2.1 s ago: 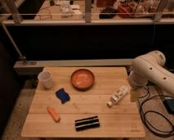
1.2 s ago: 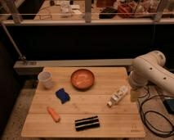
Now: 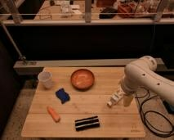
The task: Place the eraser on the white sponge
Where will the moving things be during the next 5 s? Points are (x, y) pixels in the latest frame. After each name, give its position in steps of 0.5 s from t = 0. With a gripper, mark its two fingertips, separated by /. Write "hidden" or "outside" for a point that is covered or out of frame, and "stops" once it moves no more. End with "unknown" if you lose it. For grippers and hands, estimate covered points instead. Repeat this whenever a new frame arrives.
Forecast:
robot's right gripper: (127, 106)/(121, 86) (120, 110)/(113, 90) (115, 114)/(108, 93) (112, 116)/(104, 96) (108, 119)/(100, 99) (104, 123)/(96, 103) (101, 126)/(92, 107) (100, 130)/(91, 110) (97, 132)/(89, 112) (96, 133)/(87, 114) (95, 134)/(86, 115)

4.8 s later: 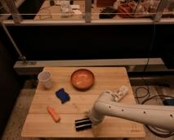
black eraser with white stripes: (88, 123) (87, 124) (87, 124) (87, 125) (87, 125) (86, 124) (86, 122) (84, 120) (83, 118) (82, 116) (80, 113)
robot's right gripper: (95, 133)/(86, 115) (94, 134)/(86, 117) (92, 134)/(86, 119) (90, 128)/(88, 123) (89, 125)/(88, 123) (87, 123)/(87, 121) (86, 121)/(86, 120) (85, 120)/(84, 117) (84, 119)/(83, 116) (83, 115)/(82, 114) (81, 112)/(81, 111)

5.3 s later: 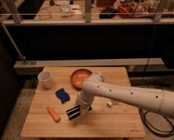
black eraser with white stripes: (79, 111) (77, 108) (75, 105) (72, 103) (70, 101) (68, 99) (67, 97) (66, 95) (66, 94) stops
robot's right gripper: (80, 110)/(79, 109) (78, 107)/(78, 106) (75, 104)/(75, 103) (73, 102)/(72, 101) (71, 100)/(70, 99) (69, 98)/(69, 97) (68, 96)/(68, 95) (67, 94)/(67, 93) (67, 93)/(66, 92) stops

